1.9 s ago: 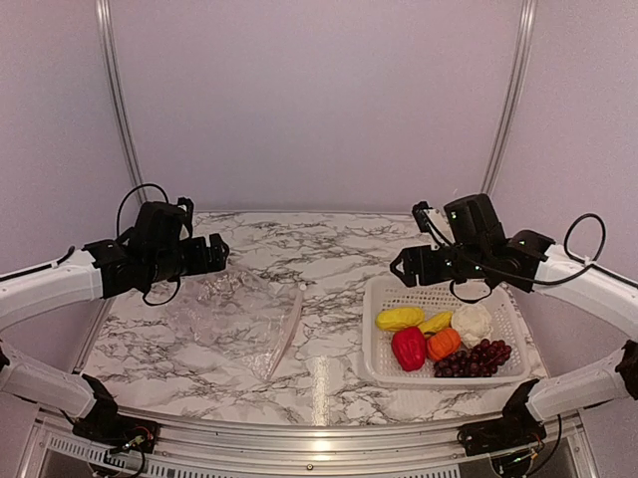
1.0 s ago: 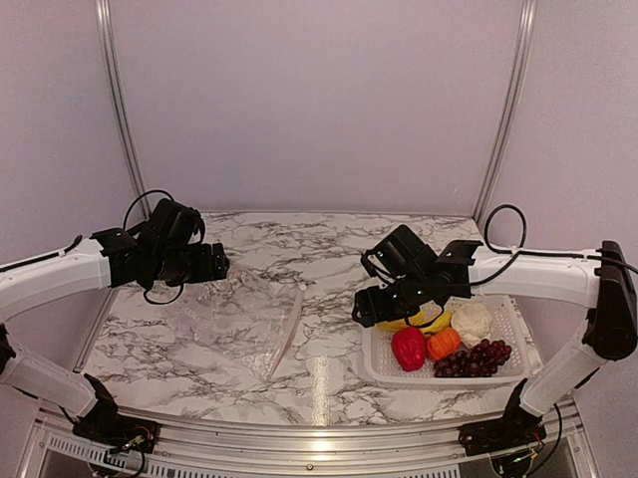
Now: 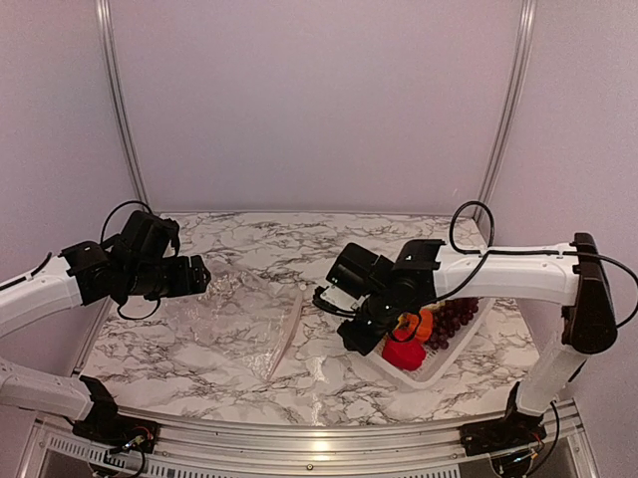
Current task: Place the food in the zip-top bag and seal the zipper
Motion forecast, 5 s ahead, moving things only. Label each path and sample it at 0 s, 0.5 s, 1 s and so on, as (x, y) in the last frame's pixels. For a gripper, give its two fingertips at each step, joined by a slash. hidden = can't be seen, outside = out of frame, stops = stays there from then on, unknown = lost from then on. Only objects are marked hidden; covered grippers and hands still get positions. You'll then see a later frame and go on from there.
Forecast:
white plastic basket: (411, 322) (404, 312) (406, 313) (407, 314) (407, 314) (408, 305) (409, 291) stops
small orange pumpkin: (416, 325) hidden (414, 312) (414, 312) (414, 312) (412, 306) (410, 295) stops
red bell pepper: (404, 351) (411, 340) (415, 340) (416, 340) (416, 340) (421, 332) (430, 319) stops
plump yellow squash: hidden (365, 328) (371, 330) (372, 331) (372, 331) (378, 328) (388, 322) stops
slender ridged yellow vegetable: hidden hidden (384, 313) (384, 313) (384, 313) (384, 309) (384, 302) stops
white cauliflower: hidden hidden (403, 285) (403, 285) (403, 285) (397, 281) (386, 274) (382, 271) stops
bunch of purple grapes: (452, 319) hidden (440, 293) (440, 293) (440, 293) (433, 285) (421, 271) (417, 267) stops
robot's left gripper: (176, 283)/(210, 277) (186, 282)/(217, 277) (169, 270)/(203, 270) (143, 255)/(177, 250) (114, 257)/(144, 246) (141, 268)/(168, 264) (184, 289)/(204, 291) (213, 286)/(233, 289) (282, 307)/(303, 316) (279, 332)/(300, 344) (280, 333)/(283, 335)
robot's right gripper: (346, 348)/(351, 342) (370, 352)/(373, 346) (343, 312)/(366, 292) (342, 278)/(372, 279) (343, 275)/(365, 275) (346, 280)/(366, 279) (349, 280)/(357, 279) (339, 270)/(364, 270) (378, 239)/(406, 244) (386, 253)/(414, 256) (384, 253)/(412, 255)

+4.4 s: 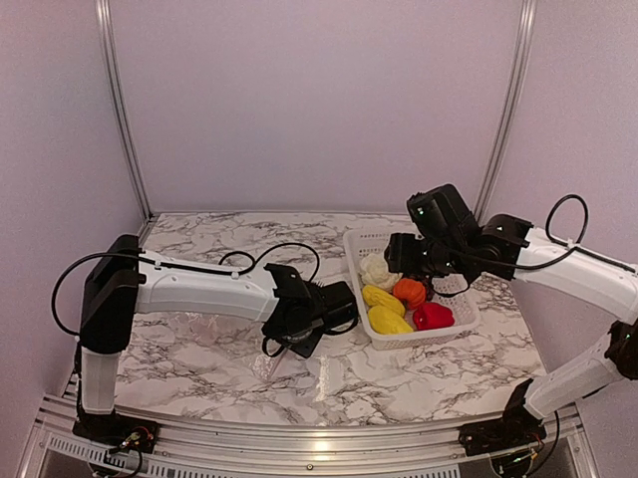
clear zip-top bag: (237, 315) (237, 315) (237, 295) (241, 280) (247, 283) (250, 270) (251, 267) (253, 255) (252, 248) (231, 232) (238, 252)
robot's left gripper: (281, 330)/(303, 342) (280, 335)/(288, 340) (269, 287)/(270, 287) (264, 259)/(265, 260) (258, 249)/(268, 250) (258, 247)/(292, 249) (270, 247)/(289, 249) (261, 225)/(261, 225) (255, 226)/(255, 226) (227, 232)/(227, 232) (248, 242)/(248, 242)
robot's right gripper: (387, 253)/(415, 257) (384, 253)/(412, 255) (364, 255)/(391, 257) (303, 238)/(326, 242) (293, 250)/(293, 250) (290, 229)/(290, 229) (293, 224)/(293, 224) (311, 232)/(311, 232) (304, 232)/(313, 234) (338, 205)/(352, 211) (399, 241)/(423, 243)

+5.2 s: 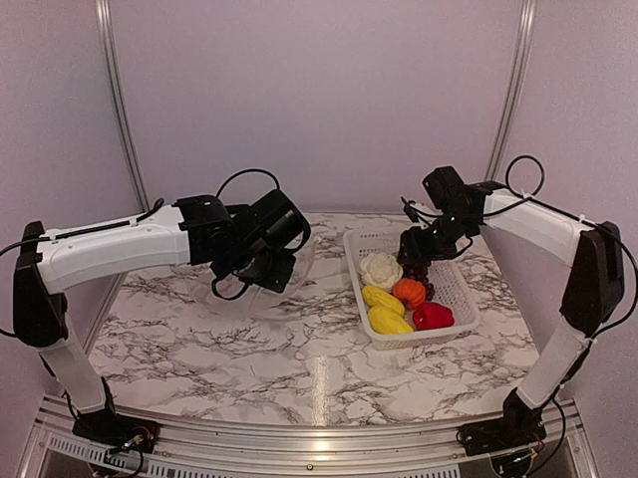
clear zip-top bag: (255, 277) (256, 276) (255, 276) (254, 277) (255, 276) (257, 276) (268, 272) (295, 262) (300, 251) (296, 254) (287, 253)
small orange pumpkin: (409, 293) (409, 293) (409, 294) (409, 295) (409, 276) (410, 253) (382, 216) (347, 217) (347, 239) (307, 260) (270, 274)
robot's left gripper: (274, 271)/(274, 271) (279, 269)/(279, 269) (276, 269)/(276, 269) (275, 270)/(275, 270) (275, 271)/(275, 271) (278, 270)/(278, 270) (295, 267)/(295, 267) (326, 246)/(326, 246) (325, 232)/(325, 232) (327, 232)/(327, 232) (292, 230)/(292, 230)
robot's right gripper: (399, 261)/(422, 258) (397, 274)/(421, 269) (396, 289)/(420, 284) (398, 298)/(420, 293) (403, 297)/(420, 293) (406, 263)/(423, 262) (377, 217)/(389, 223) (348, 216)/(356, 225) (346, 236)/(357, 247) (331, 230)/(349, 244) (341, 207)/(359, 222)

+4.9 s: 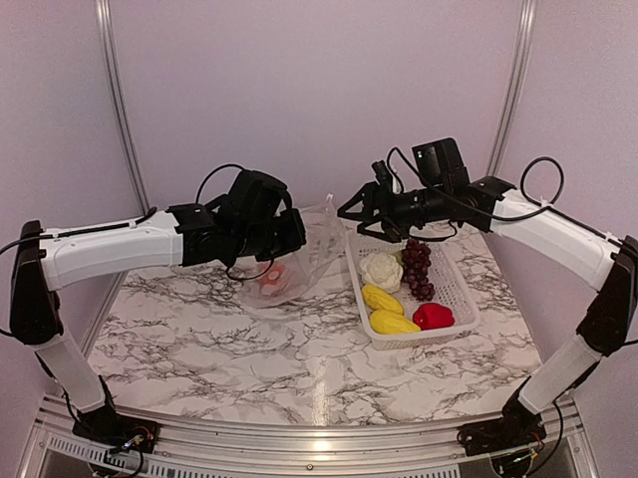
clear zip-top bag: (292, 257) (275, 254) (268, 263) (268, 267) (265, 265) (265, 264) (263, 262) (264, 264) (266, 266) (293, 312) (292, 319)
small orange pumpkin: (272, 277) (258, 278) (245, 290) (245, 288) (245, 288) (245, 288) (247, 287) (248, 288) (248, 287) (262, 293) (263, 296)
robot's left gripper: (302, 235)/(302, 235) (236, 191)/(236, 191) (278, 243)/(278, 243) (286, 250)/(286, 250) (280, 247)/(280, 247) (277, 246)/(277, 246) (271, 240)/(271, 240) (262, 233)/(273, 232) (265, 234)/(273, 233) (248, 224)/(290, 229) (248, 212)/(290, 219)
robot's right gripper: (338, 214)/(357, 229) (362, 205)/(380, 218) (374, 235)/(395, 242) (398, 270)/(422, 271) (416, 298)/(441, 294) (424, 314)/(450, 308) (419, 324)/(445, 319) (414, 320)/(440, 316) (412, 319)/(438, 315) (408, 300)/(435, 297) (409, 267)/(435, 266)

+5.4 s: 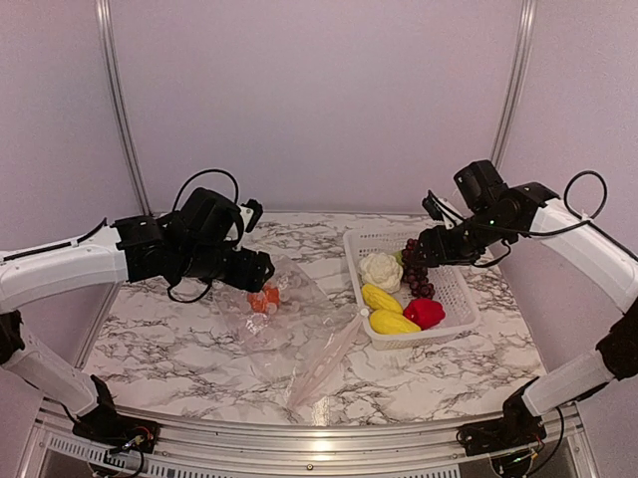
clear zip-top bag: (291, 325) (291, 325) (291, 325) (288, 315) (278, 288) (270, 268) (271, 269) (269, 268) (267, 269) (267, 275) (268, 276)
small orange pumpkin: (263, 298) (263, 298) (263, 298) (262, 293) hidden (260, 283) (262, 284) stops
red bell pepper: (424, 313) (424, 313) (424, 313) (424, 313) (424, 313) (420, 309) (406, 295) (406, 295) (407, 298) (411, 306) (414, 309)
robot's left gripper: (243, 261)/(275, 272) (315, 331)/(334, 349) (321, 353)/(337, 367) (304, 329)/(305, 329) (271, 271)/(271, 271) (263, 250)/(263, 250) (262, 252)/(262, 252) (260, 252)/(261, 253) (256, 252)/(256, 252) (254, 256)/(254, 256) (256, 257)/(256, 258)
robot's right gripper: (411, 262)/(436, 261) (406, 261)/(429, 262) (402, 264)/(425, 265) (405, 265)/(428, 265) (408, 298)/(434, 296) (401, 310)/(430, 309) (389, 292)/(414, 290) (400, 279)/(425, 273) (389, 286)/(414, 276) (388, 302)/(414, 293) (399, 307)/(425, 299)

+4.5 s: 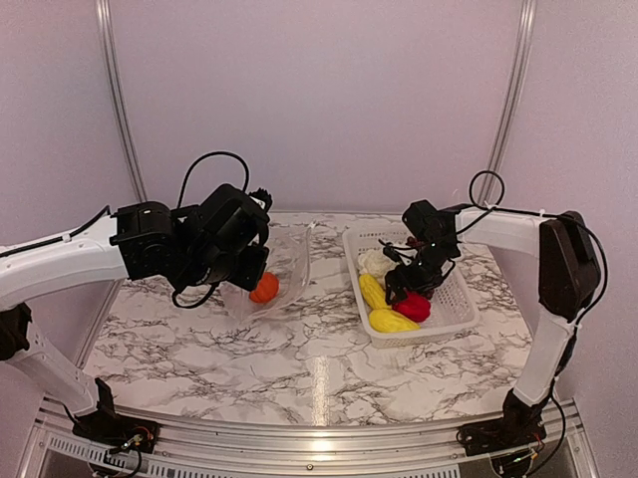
clear zip-top bag: (267, 275) (268, 276) (269, 277) (272, 275) (282, 267) (292, 260) (299, 256) (307, 250) (305, 249) (276, 224) (272, 249)
small orange pumpkin: (263, 288) (263, 288) (263, 288) (263, 290) (269, 288) (273, 286) (286, 283) (300, 281) (303, 278) (283, 249) (270, 275)
red bell pepper: (411, 306) (414, 309) (417, 310) (419, 302) (398, 248) (363, 199) (342, 185) (329, 203) (296, 271) (266, 273) (249, 294)
robot's left gripper: (254, 256)/(254, 256) (256, 257)/(256, 258) (257, 258)/(258, 258) (261, 256)/(262, 257) (294, 248)/(295, 248) (306, 229)/(307, 229) (312, 219)/(312, 219) (307, 204)/(307, 204) (302, 208)/(303, 208) (258, 173)/(258, 173) (276, 229)/(276, 229)
robot's right gripper: (388, 302)/(414, 293) (399, 307)/(425, 299) (400, 310)/(426, 301) (405, 302)/(428, 296) (398, 213)/(420, 217) (354, 190)/(367, 201) (339, 172)/(349, 185) (319, 184)/(334, 195) (323, 168)/(342, 180) (376, 159)/(398, 170) (380, 218)/(405, 224)

